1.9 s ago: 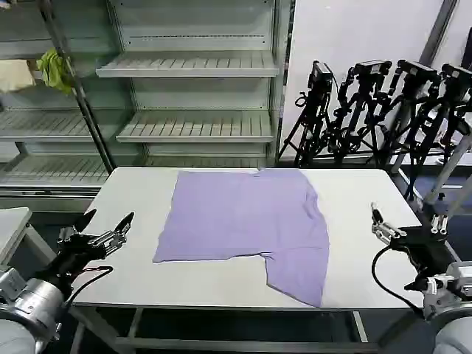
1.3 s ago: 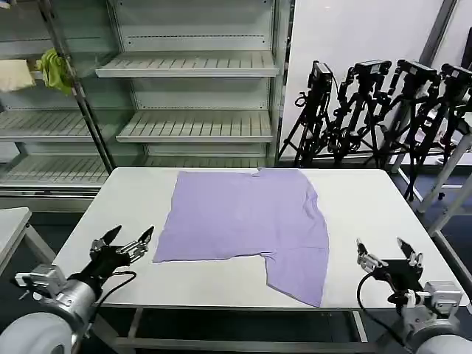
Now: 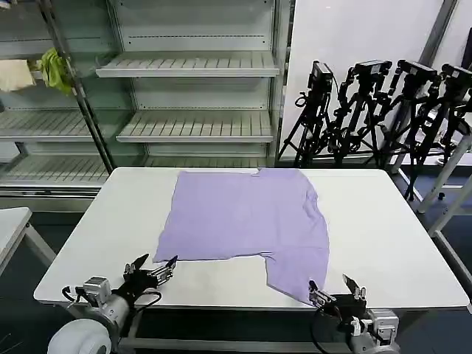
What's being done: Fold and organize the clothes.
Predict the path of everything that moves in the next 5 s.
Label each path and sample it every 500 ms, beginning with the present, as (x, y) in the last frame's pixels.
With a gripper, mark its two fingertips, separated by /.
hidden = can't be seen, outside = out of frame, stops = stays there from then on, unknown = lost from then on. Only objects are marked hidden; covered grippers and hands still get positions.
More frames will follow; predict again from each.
purple T-shirt: (252, 224) (252, 224) (252, 224) (252, 224) (252, 224) (253, 224) (253, 224) (253, 228) (253, 236) (253, 244) (252, 247)
robot's left gripper: (152, 254)/(176, 255) (154, 257)/(179, 259) (154, 255)/(177, 257) (154, 256)/(178, 258) (156, 256)/(178, 258) (160, 257)/(174, 258) (165, 258)/(167, 258) (164, 260)/(164, 260) (161, 268)/(161, 268) (157, 280)/(157, 280) (151, 290)/(151, 290)
robot's right gripper: (309, 275)/(338, 273) (308, 281)/(337, 279) (307, 283)/(336, 281) (306, 283)/(334, 281) (308, 284)/(323, 283) (314, 286)/(315, 286) (316, 287)/(316, 287) (320, 287)/(320, 287) (330, 293)/(330, 293) (332, 308)/(332, 308) (331, 311)/(331, 311)

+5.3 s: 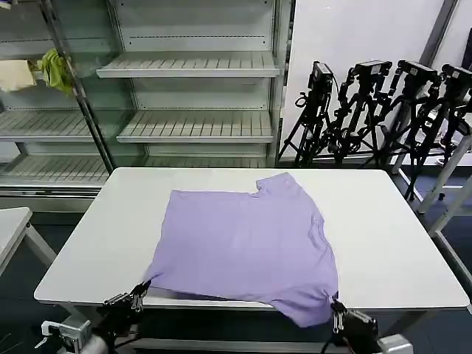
purple T-shirt: (251, 249) (246, 237) (245, 229) (246, 227) (247, 226) stops
robot's left gripper: (150, 281)/(150, 281) (152, 265)/(152, 265) (161, 254)/(161, 254) (163, 245)/(163, 245) (163, 242)/(163, 242) (150, 240)/(173, 243) (137, 241)/(161, 245) (136, 238)/(160, 241) (142, 222)/(166, 224) (136, 225)/(160, 228) (136, 236)/(160, 240)
robot's right gripper: (327, 285)/(327, 285) (317, 241)/(317, 241) (325, 227)/(325, 227) (319, 219)/(319, 219) (308, 212)/(308, 212) (300, 216)/(326, 210) (315, 216)/(341, 211) (328, 223)/(357, 217) (336, 232)/(365, 226) (333, 234)/(362, 227) (331, 238)/(360, 231)

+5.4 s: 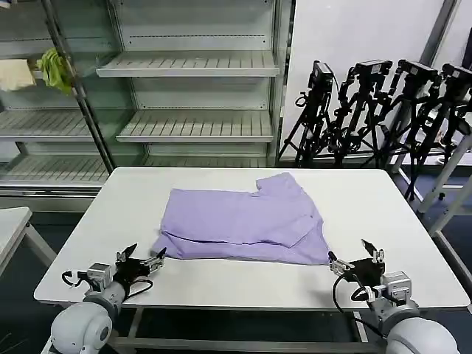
purple T-shirt: (246, 223) (246, 223) (246, 223) (246, 223) (246, 223) (246, 223) (246, 224) (246, 224) (247, 226) (248, 230) (249, 234)
robot's left gripper: (140, 244)/(165, 247) (146, 247)/(171, 250) (147, 250)/(171, 252) (157, 251)/(159, 252) (158, 252)/(158, 252) (158, 253)/(158, 253) (159, 255)/(159, 255) (159, 254)/(159, 254) (159, 255)/(159, 255) (160, 257)/(160, 257) (155, 261)/(155, 261)
robot's right gripper: (328, 245)/(357, 238) (323, 253)/(345, 247) (323, 260)/(331, 258) (328, 262)/(328, 262) (329, 260)/(329, 260) (329, 260)/(329, 260) (318, 264)/(343, 255) (315, 260)/(341, 252) (323, 254)/(323, 254) (326, 255)/(326, 255) (339, 260)/(339, 260)

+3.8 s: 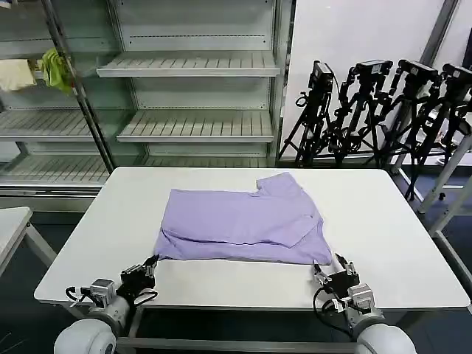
purple T-shirt: (246, 224) (248, 228) (249, 232) (250, 237) (251, 244) (252, 251) (252, 257) stops
robot's left gripper: (158, 255)/(158, 255) (160, 255)/(160, 255) (157, 258)/(157, 258) (153, 267)/(153, 267) (151, 282)/(151, 282) (138, 289)/(164, 293) (132, 290)/(161, 294) (122, 262)/(151, 266) (130, 226)/(156, 228) (149, 208)/(171, 208) (161, 209)/(183, 209)
robot's right gripper: (319, 255)/(328, 252) (324, 255)/(324, 255) (333, 257)/(333, 257) (345, 267)/(345, 267) (344, 280)/(344, 280) (333, 291)/(359, 275) (332, 286)/(359, 271) (331, 250)/(359, 239) (316, 212)/(341, 206) (296, 199)/(318, 197) (289, 196)/(310, 194)

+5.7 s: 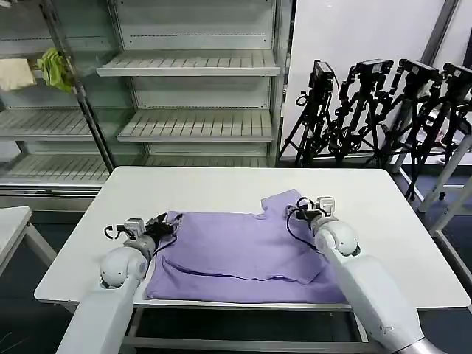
purple T-shirt: (252, 257) (254, 257) (254, 256) (254, 255) (254, 253) (255, 255) (257, 259) (258, 264) (258, 268) stops
robot's left gripper: (169, 214)/(182, 214) (175, 216)/(176, 216) (176, 217)/(176, 217) (175, 213)/(176, 213) (177, 209)/(177, 209) (173, 209)/(173, 209) (169, 218)/(169, 218) (169, 231)/(169, 231) (170, 240)/(171, 240) (156, 247)/(182, 249) (150, 253)/(176, 255)
robot's right gripper: (290, 202)/(311, 200) (301, 205)/(301, 205) (303, 208)/(303, 208) (306, 207)/(306, 207) (310, 199)/(310, 199) (317, 198)/(317, 198) (322, 215)/(322, 215) (320, 230)/(320, 230) (322, 236)/(322, 236) (318, 244)/(344, 233) (327, 253)/(353, 240)

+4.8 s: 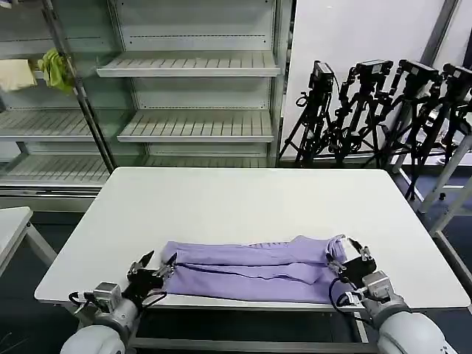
purple T-shirt: (259, 271) (259, 271) (259, 271) (259, 271) (259, 271) (259, 271) (260, 271) (256, 270) (233, 268) (203, 264) (182, 261)
robot's left gripper: (153, 251)/(179, 253) (145, 253)/(172, 254) (143, 241)/(169, 240) (154, 252)/(178, 250) (161, 260)/(185, 257) (167, 260)/(188, 258) (180, 259)/(180, 259) (179, 258)/(179, 258) (166, 255)/(166, 255) (124, 246)/(124, 246) (99, 235)/(100, 235)
robot's right gripper: (323, 248)/(349, 235) (329, 256)/(356, 242) (335, 220)/(367, 208) (353, 188)/(395, 176) (363, 183)/(406, 172) (366, 183)/(409, 173) (365, 184)/(409, 174) (365, 185)/(409, 176) (364, 183)/(409, 175) (356, 185)/(400, 175) (352, 188)/(395, 179)

